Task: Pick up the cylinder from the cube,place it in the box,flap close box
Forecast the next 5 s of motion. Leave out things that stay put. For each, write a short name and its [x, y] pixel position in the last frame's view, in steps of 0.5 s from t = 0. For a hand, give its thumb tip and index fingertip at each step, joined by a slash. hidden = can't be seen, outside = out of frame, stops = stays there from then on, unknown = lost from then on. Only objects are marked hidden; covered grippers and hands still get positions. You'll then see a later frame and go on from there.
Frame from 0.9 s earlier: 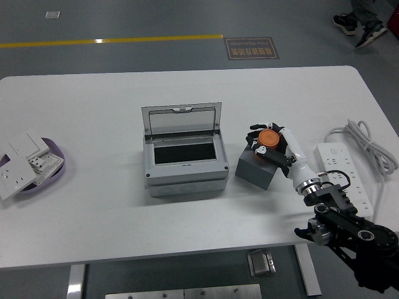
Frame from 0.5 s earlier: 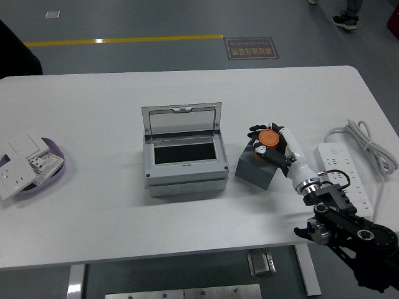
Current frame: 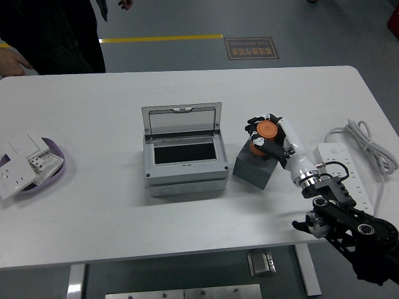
orange cylinder: [264, 138] [250, 124] [243, 121] [218, 130] [206, 140] [203, 143] [198, 143] [193, 152] [189, 151] [185, 156] [185, 155]
white and black robot hand: [251, 132]/[248, 122] [234, 125]/[229, 115] [225, 126]/[219, 115] [201, 138]/[195, 128] [191, 151]/[185, 142] [189, 154]/[183, 145] [183, 155]/[174, 140] [170, 170]/[170, 144] [157, 161]/[162, 127] [162, 139]/[167, 103] [175, 128]/[181, 96]
human hand on the left: [32, 68]/[22, 77] [81, 70]/[74, 75] [100, 54]/[93, 64] [138, 87]/[127, 111] [155, 104]/[142, 133] [158, 107]/[144, 135] stops
human hand on the right: [120, 4]/[126, 9] [195, 57]/[199, 63] [204, 108]/[221, 108] [201, 106]/[227, 115] [199, 104]/[225, 121] [199, 104]/[223, 124] [199, 104]/[223, 127] [199, 104]/[222, 131] stops

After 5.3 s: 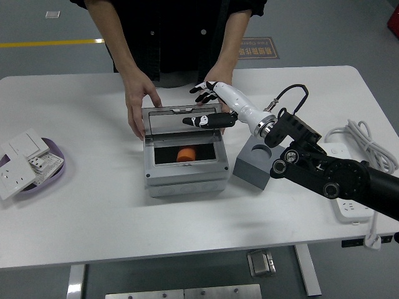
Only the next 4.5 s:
transparent hinged box lid: [182, 120] [184, 143] [185, 148] stops
white and black robot hand: [183, 121]/[190, 92] [175, 145]/[180, 115] [178, 161]/[181, 135] [204, 138]/[207, 116] [235, 106]/[238, 88] [248, 107]/[251, 91] [256, 108]/[258, 93] [260, 107]/[263, 93] [269, 103]/[271, 90] [277, 100]/[279, 86]
human hand on the left: [160, 107]/[144, 135] [161, 112]/[144, 139] [108, 80]/[103, 101] outside outside outside outside outside outside outside
human hand on the right: [202, 103]/[223, 133] [202, 108]/[228, 124] [185, 89]/[192, 96] outside outside outside outside outside outside outside

